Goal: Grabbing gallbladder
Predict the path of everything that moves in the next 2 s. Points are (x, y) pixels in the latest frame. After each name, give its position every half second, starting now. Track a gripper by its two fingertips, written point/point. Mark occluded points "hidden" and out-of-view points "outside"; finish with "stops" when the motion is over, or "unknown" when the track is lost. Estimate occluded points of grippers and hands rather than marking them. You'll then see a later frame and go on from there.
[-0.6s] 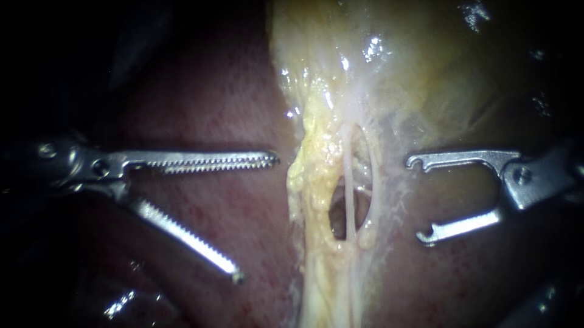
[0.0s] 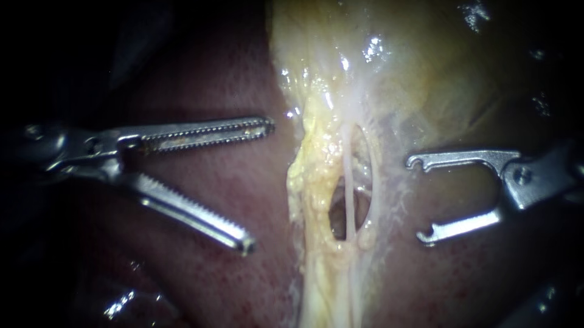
left gripper: (272, 125)/(250, 247) (302, 127)/(307, 190) (312, 132)/(321, 178) (314, 139)/(319, 167) (317, 148)/(315, 162)

